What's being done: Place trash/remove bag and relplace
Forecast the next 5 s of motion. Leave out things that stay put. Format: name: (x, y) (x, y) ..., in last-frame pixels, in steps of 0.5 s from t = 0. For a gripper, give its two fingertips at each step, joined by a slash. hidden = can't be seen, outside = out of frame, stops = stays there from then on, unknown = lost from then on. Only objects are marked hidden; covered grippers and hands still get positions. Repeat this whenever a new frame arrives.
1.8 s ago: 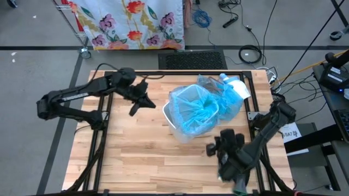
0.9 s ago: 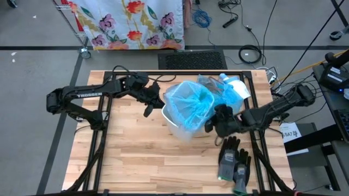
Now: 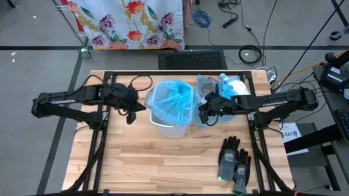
robot's left gripper: (146, 109)/(146, 109) (144, 105)/(144, 106) (146, 102)/(146, 109) (143, 101)/(143, 108) (147, 101)/(146, 109) (150, 101)/(150, 102) (149, 101)/(149, 101) (149, 103)/(149, 103) (144, 116)/(144, 116) stops
robot's right gripper: (197, 108)/(197, 108) (206, 109)/(206, 109) (206, 109)/(206, 109) (205, 110)/(205, 110) (202, 110)/(202, 110) (208, 114)/(208, 114) (201, 116)/(201, 116) (190, 115)/(190, 115) (181, 128)/(184, 122) (178, 126)/(180, 119) (181, 124)/(183, 118)

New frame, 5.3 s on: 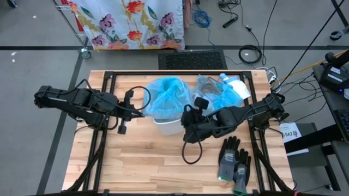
white plastic bin: (169, 107) (169, 106) (169, 106) (168, 106) (168, 106) (170, 108) (170, 111) (171, 112) (171, 116) (171, 119) (171, 123)
empty blue trash bag: (167, 99) (166, 98) (165, 97) (165, 94) (164, 94) (167, 100) (169, 103) (170, 107) (171, 112) (171, 116) (171, 120)
robot's left gripper: (144, 116)/(144, 116) (144, 116)/(144, 116) (145, 114)/(145, 114) (144, 109)/(144, 110) (143, 111)/(143, 111) (145, 120)/(145, 120) (149, 119)/(149, 120) (152, 127)/(152, 127) (153, 135)/(153, 135) (152, 140)/(152, 140) (153, 140)/(153, 140)
robot's right gripper: (183, 118)/(184, 114) (179, 111)/(179, 110) (172, 116)/(173, 110) (175, 113)/(177, 107) (181, 102)/(182, 100) (189, 110)/(189, 109) (192, 121)/(192, 121) (190, 125)/(190, 125) (190, 126)/(190, 126) (193, 139)/(193, 139) (193, 148)/(193, 148)

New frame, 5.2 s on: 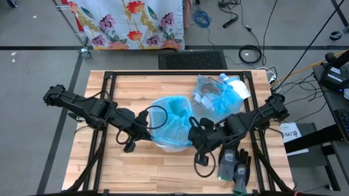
white plastic bin: (171, 124) (167, 118) (167, 118) (169, 121) (171, 124) stops
empty blue trash bag: (171, 122) (167, 116) (167, 117) (169, 121) (171, 124) stops
robot's left gripper: (153, 140)/(153, 140) (154, 137)/(154, 137) (154, 144)/(154, 144) (156, 144)/(156, 144) (154, 146)/(154, 146) (152, 148)/(150, 153) (151, 145)/(149, 151) (147, 142)/(146, 148) (145, 132)/(145, 138) (139, 111)/(140, 116) (144, 114)/(145, 116)
robot's right gripper: (192, 145)/(192, 145) (185, 134)/(185, 134) (184, 133)/(184, 133) (187, 139)/(187, 139) (186, 144)/(186, 144) (187, 154)/(189, 148) (187, 153)/(189, 148) (198, 154)/(201, 149) (204, 141)/(208, 136) (213, 125)/(215, 123) (204, 109)/(204, 109)

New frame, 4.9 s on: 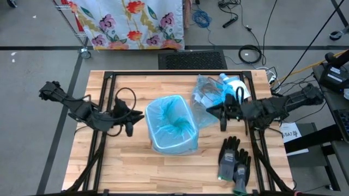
white plastic bin: (172, 125) (172, 125) (175, 125) (174, 121) (172, 118) (173, 117) stops
empty blue trash bag: (172, 125) (172, 125) (175, 125) (174, 121) (172, 118) (173, 117) stops
robot's left gripper: (143, 113)/(144, 116) (146, 115)/(146, 115) (157, 119)/(157, 119) (153, 110)/(153, 110) (152, 119)/(152, 119) (157, 125)/(157, 125) (156, 121)/(156, 121) (154, 131)/(154, 132) (147, 123)/(147, 124) (145, 123)/(145, 124) (144, 118)/(144, 119)
robot's right gripper: (206, 112)/(206, 111) (197, 104)/(197, 104) (188, 112)/(188, 112) (188, 109)/(188, 109) (197, 113)/(197, 113) (200, 113)/(200, 113) (206, 116)/(206, 116) (206, 115)/(206, 115) (205, 113)/(205, 113) (205, 108)/(205, 108) (205, 106)/(205, 106)

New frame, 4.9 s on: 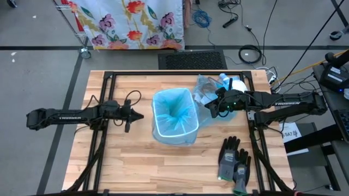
robot's left gripper: (144, 117)/(144, 118) (142, 117)/(142, 118) (140, 105)/(140, 106) (134, 100)/(134, 101) (135, 107)/(135, 108) stops
robot's right gripper: (205, 106)/(205, 106) (205, 106)/(205, 106) (205, 106)/(205, 106) (207, 107)/(207, 107) (207, 107)/(207, 107) (207, 104)/(207, 104) (208, 105)/(208, 105) (204, 110)/(204, 110) (219, 108)/(219, 108) (222, 116)/(222, 116) (220, 118)/(220, 118)

